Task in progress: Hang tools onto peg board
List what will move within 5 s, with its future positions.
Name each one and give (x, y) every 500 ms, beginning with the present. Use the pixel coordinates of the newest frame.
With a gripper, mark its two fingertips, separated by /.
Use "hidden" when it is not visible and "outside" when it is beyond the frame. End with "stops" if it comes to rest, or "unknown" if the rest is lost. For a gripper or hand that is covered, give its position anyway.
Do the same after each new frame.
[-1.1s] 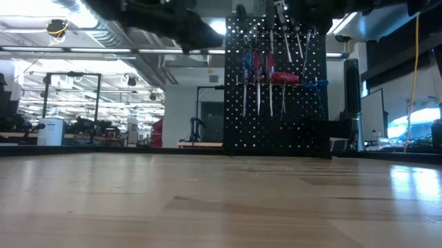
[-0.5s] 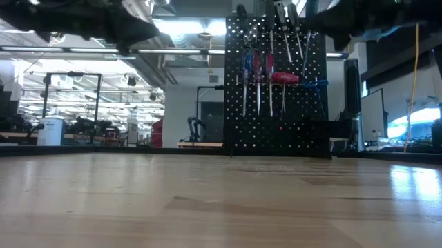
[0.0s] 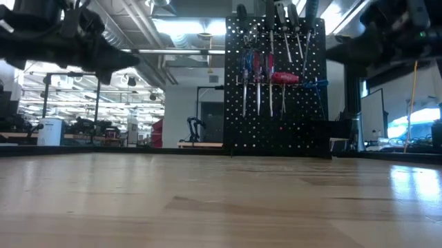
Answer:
robot's left gripper: (141, 61)/(141, 61) (132, 73)/(132, 73) (124, 70)/(124, 70) (122, 64)/(122, 64) stops
robot's right gripper: (324, 47)/(324, 48) (333, 72)/(333, 73) (342, 65)/(342, 66) (355, 54)/(354, 54) (357, 52)/(357, 52) stops

